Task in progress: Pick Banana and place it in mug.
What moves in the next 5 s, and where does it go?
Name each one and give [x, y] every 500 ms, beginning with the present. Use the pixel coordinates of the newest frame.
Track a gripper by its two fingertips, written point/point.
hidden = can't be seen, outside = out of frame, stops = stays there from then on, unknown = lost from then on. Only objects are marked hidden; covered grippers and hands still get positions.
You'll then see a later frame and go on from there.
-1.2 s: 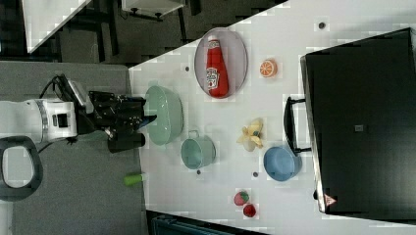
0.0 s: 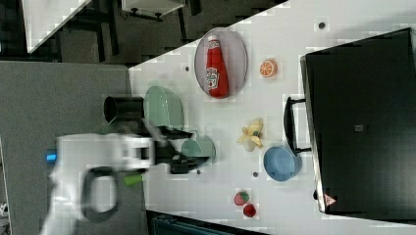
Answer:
peeled toy banana: [252, 135] [252, 135] [253, 136] [255, 139] [250, 141] [240, 142] [221, 147] [187, 155] [154, 164] [154, 164] [169, 161]
black robot gripper: [193, 134]/[210, 158] [214, 135]/[233, 150] [234, 137]/[251, 146] [254, 140]/[266, 145] [253, 141]/[263, 144] [241, 140]/[249, 143] [220, 143]/[227, 146] [187, 152]/[193, 154] [153, 160]/[159, 162] [154, 161]/[160, 163] [163, 159]/[172, 164]

